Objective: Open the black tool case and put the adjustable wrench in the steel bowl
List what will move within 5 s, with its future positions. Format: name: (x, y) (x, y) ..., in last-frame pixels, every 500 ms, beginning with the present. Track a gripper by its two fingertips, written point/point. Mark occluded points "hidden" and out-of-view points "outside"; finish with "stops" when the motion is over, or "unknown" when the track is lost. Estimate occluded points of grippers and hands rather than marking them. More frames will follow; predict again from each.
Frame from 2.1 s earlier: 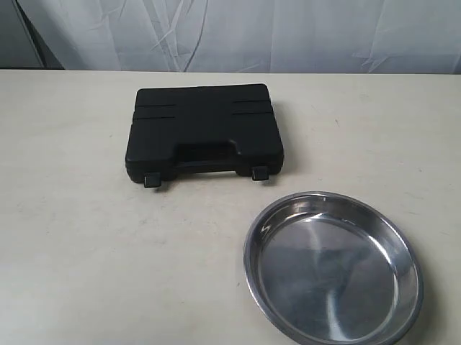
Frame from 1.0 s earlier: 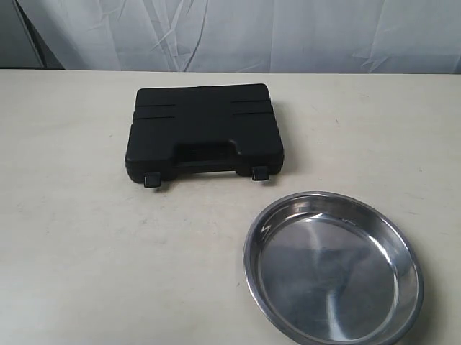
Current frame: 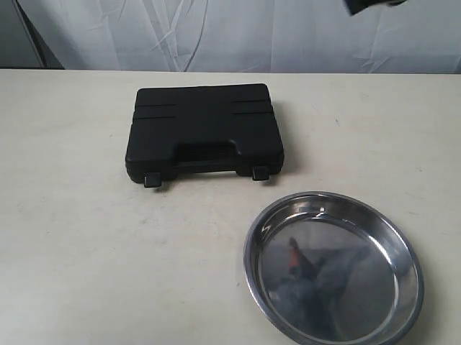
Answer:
robot's right gripper: outside (217, 148)/(220, 120) (204, 179)/(202, 152) (207, 178)/(206, 153) (208, 172)/(207, 161) (199, 166)/(199, 155) (194, 176)/(195, 161) (197, 186)/(198, 171) (201, 188)/(202, 173) (201, 184)/(202, 169) (200, 180)/(201, 170)

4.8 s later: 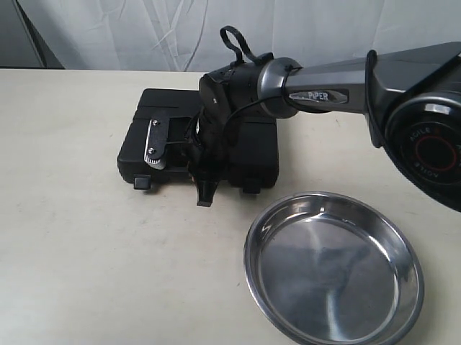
black tool case: (200, 139) (198, 140) (194, 143) (187, 145) (178, 148) (176, 159) (170, 168) (164, 172) (167, 171) (169, 170) (171, 167)
robot's right gripper: (201, 182)/(201, 172) (194, 175)/(196, 165) (188, 182)/(190, 172) (184, 192)/(186, 182) (172, 193)/(175, 184) (164, 187)/(168, 177) (147, 206)/(151, 197) (157, 226)/(160, 217) (161, 221)/(165, 211) (159, 218)/(165, 205) (162, 221)/(170, 199)

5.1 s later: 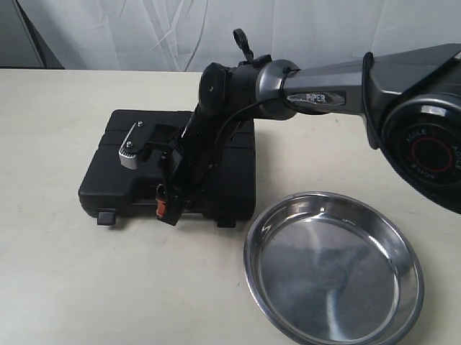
black tool case: (171, 166) (173, 162) (170, 155) (168, 164) (166, 170) (167, 165) (167, 159) (167, 145) (166, 134) (167, 149) (166, 145)
adjustable wrench with black handle: hidden hidden hidden hidden hidden hidden (186, 183) (185, 177) (183, 160) (184, 180) (184, 180)
robot's right gripper: (163, 220)/(170, 199) (165, 210)/(168, 200) (155, 186)/(159, 176) (156, 209)/(159, 200) (146, 165)/(150, 155) (142, 128)/(147, 117) (149, 88)/(152, 78) (154, 67)/(156, 57) (154, 69)/(156, 59) (151, 72)/(152, 62) (153, 61)/(153, 50)

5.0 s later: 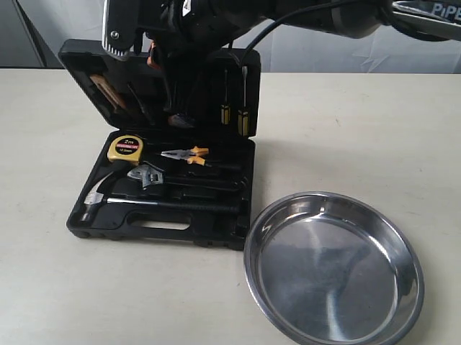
black tool case: (166, 145) (167, 143) (169, 139) (169, 136) (169, 133) (169, 132) (172, 145) (174, 153) stops
adjustable wrench with black handle: (184, 180) (187, 179) (189, 173) stops
robot's right gripper: (153, 61)/(153, 50) (158, 60)/(158, 49) (160, 58)/(160, 46) (159, 55)/(158, 25) (158, 53)/(155, 24) (160, 55)/(160, 26) (179, 21)/outside (221, 57)/(221, 56) (221, 100)/(221, 100) (182, 168)/(182, 168) (130, 147)/(130, 147)

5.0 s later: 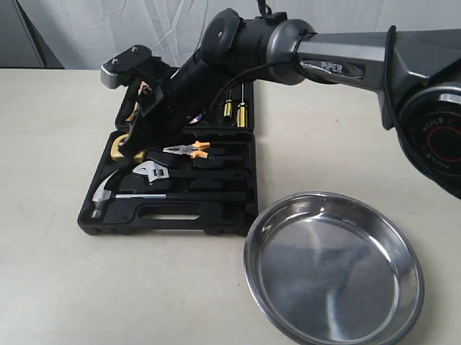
robot's right gripper: (130, 147)/(130, 147) (152, 91)/(152, 91) (207, 126)/(207, 126) (206, 177)/(206, 177) (150, 171)/(150, 171) (148, 148)/(148, 148) (204, 167)/(204, 167) (167, 189)/(167, 189) (187, 175)/(198, 156) (176, 183)/(180, 161) (180, 193)/(182, 171)

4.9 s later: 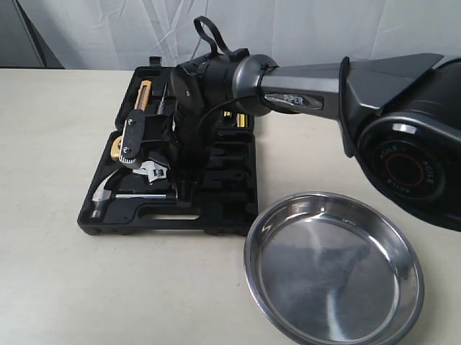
adjustable wrench with black handle: (189, 173) (189, 173) (186, 170) (169, 155) (218, 114) (280, 154) (327, 236) (344, 256) (336, 277) stops
robot's right gripper: (181, 192)/(183, 170) (178, 192)/(180, 170) (177, 184)/(180, 171) (158, 161)/(163, 148) (188, 112)/(199, 103) (262, 139)/(275, 131) (311, 236)/(324, 227) (319, 237)/(333, 229) (319, 220)/(324, 218) (358, 117)/(358, 117) (447, 53)/(447, 53)

